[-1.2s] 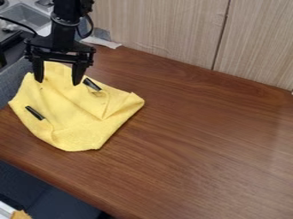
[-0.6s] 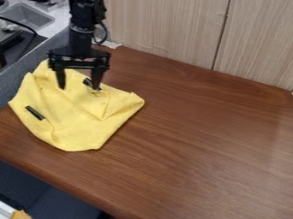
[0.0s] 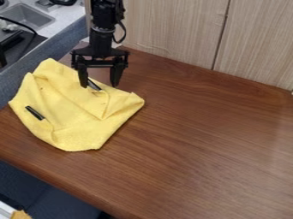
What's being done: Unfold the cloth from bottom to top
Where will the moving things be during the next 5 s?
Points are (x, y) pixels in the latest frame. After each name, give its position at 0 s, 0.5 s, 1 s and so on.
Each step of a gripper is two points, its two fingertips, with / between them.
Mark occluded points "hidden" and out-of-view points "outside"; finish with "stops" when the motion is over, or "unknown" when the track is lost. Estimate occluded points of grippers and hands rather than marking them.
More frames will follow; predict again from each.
yellow cloth: (71, 107) (71, 107) (69, 108) (68, 108) (72, 105) (76, 100) (81, 96) stops
black robot gripper: (85, 87)/(114, 87) (81, 94)/(108, 94) (86, 98)/(100, 95) (88, 100)/(97, 96) (98, 88)/(107, 85) (112, 74)/(120, 71) (125, 60)/(133, 57) (129, 59)/(137, 58) (124, 63)/(139, 64) (119, 61)/(144, 64) (119, 48)/(146, 50)

